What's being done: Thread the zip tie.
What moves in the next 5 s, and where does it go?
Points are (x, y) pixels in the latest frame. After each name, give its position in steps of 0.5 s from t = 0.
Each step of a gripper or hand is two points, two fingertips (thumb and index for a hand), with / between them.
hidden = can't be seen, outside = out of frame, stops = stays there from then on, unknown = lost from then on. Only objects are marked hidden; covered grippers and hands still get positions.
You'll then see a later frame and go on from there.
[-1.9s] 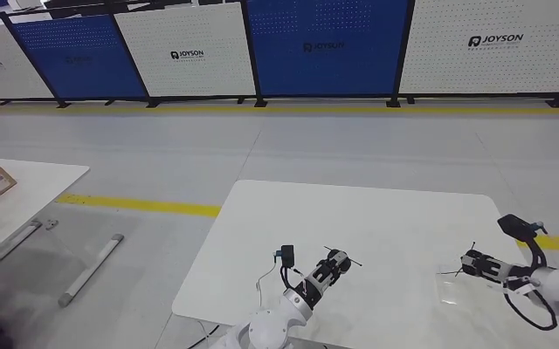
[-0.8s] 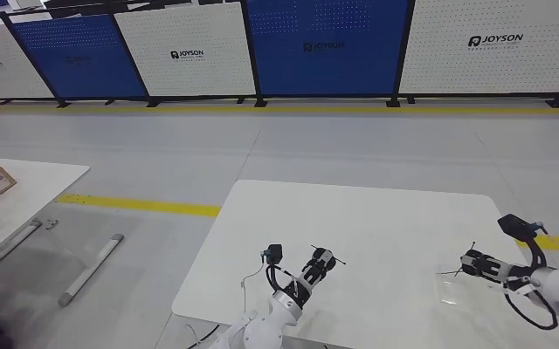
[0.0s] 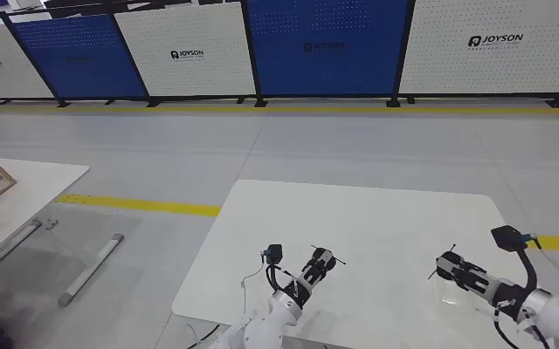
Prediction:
black zip tie: (442, 262) (415, 256) (413, 259) (411, 261) (423, 269) (434, 273) (436, 272) (432, 272) (428, 272) (423, 272) (411, 270)
robot's right gripper: (435, 260)/(435, 260) (408, 251)/(409, 251) (392, 257)/(393, 257) (393, 256)/(393, 256) (424, 264)/(424, 265) (426, 268)/(426, 268) (434, 267)/(434, 267) (426, 267)/(426, 267) (426, 267)/(426, 267) (426, 267)/(426, 267) (400, 263)/(400, 263)

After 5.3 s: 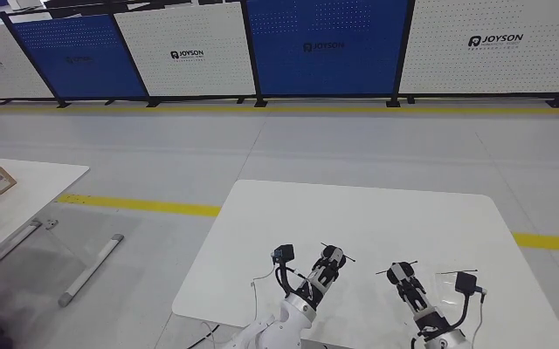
black zip tie: (397, 268) (383, 260) (381, 257) (379, 258) (376, 256) (377, 256) (379, 256) (380, 258) (377, 258) stops
robot's right gripper: (392, 263)/(392, 263) (378, 255)/(378, 255) (376, 253)/(376, 253) stops

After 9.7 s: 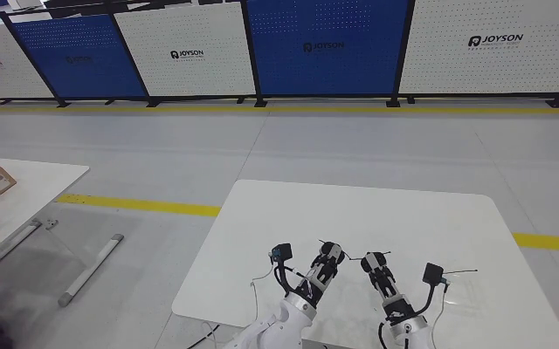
robot's left gripper: (339, 243)/(339, 243) (342, 246)/(342, 246) (338, 248)/(347, 246) (346, 252)/(351, 252) (350, 253)/(350, 253) (351, 255)/(352, 255) (349, 253)/(349, 253) (348, 253)/(349, 253) (350, 254)/(350, 254) (343, 255)/(355, 253) (343, 251)/(344, 250)

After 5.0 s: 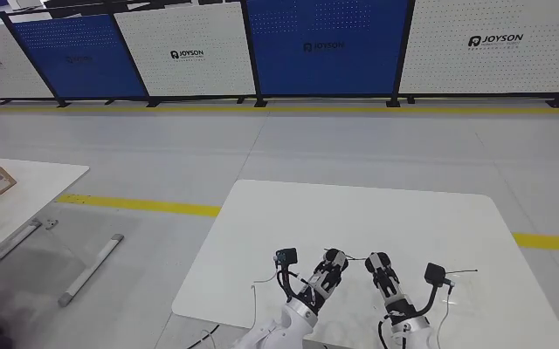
black zip tie: (341, 253) (339, 250) (333, 242) (327, 236) (331, 240) (335, 241) (336, 242) (339, 244) stops
black zip tie: (365, 259) (366, 254) (364, 244) (355, 235) (362, 240) (365, 240) (367, 242) (369, 245) (370, 248) (363, 249) (359, 250)
robot's left gripper: (343, 251)/(344, 250) (346, 251)/(346, 251) (336, 238)/(336, 238) (328, 233)/(328, 232) (334, 237)/(334, 237) (336, 238)/(336, 237) (338, 239)/(338, 239) (342, 243)/(342, 243) stops
robot's right gripper: (371, 253)/(371, 253) (370, 253)/(370, 253) (363, 259)/(376, 265) (361, 260)/(388, 264) (348, 268)/(386, 268) (344, 269)/(384, 267) (344, 262)/(377, 261) (345, 256)/(358, 255) (346, 254)/(359, 252) (354, 252)/(354, 252) (351, 254)/(351, 254)

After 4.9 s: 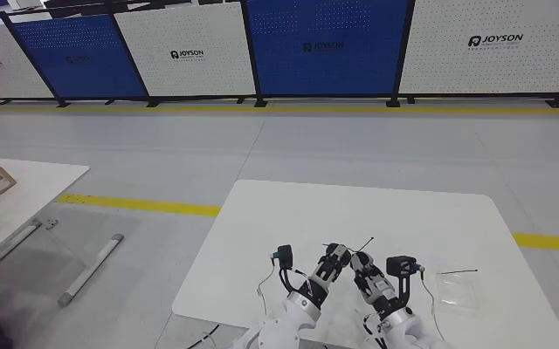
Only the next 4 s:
black zip tie: (340, 246) (340, 246) (338, 245) (338, 246) (335, 243) (327, 236) (322, 234) (315, 231) (309, 229)
black zip tie: (360, 250) (355, 252) (349, 255) (345, 258) (342, 255) (334, 247) (329, 245) (322, 243) (316, 241)
robot's left gripper: (344, 244)/(344, 243) (344, 243)/(344, 243) (342, 241)/(342, 241) (344, 243)/(344, 243) (338, 239)/(338, 239) (327, 233)/(327, 232) (327, 233)/(327, 233) (314, 227)/(314, 227) (309, 225)/(309, 225)
robot's right gripper: (351, 254)/(352, 254) (350, 255)/(350, 255) (349, 257)/(350, 257) (349, 257)/(350, 257) (348, 255)/(350, 255) (392, 263)/(413, 262) (393, 265)/(413, 265) (454, 253)/(454, 262) (506, 245)/(487, 264)

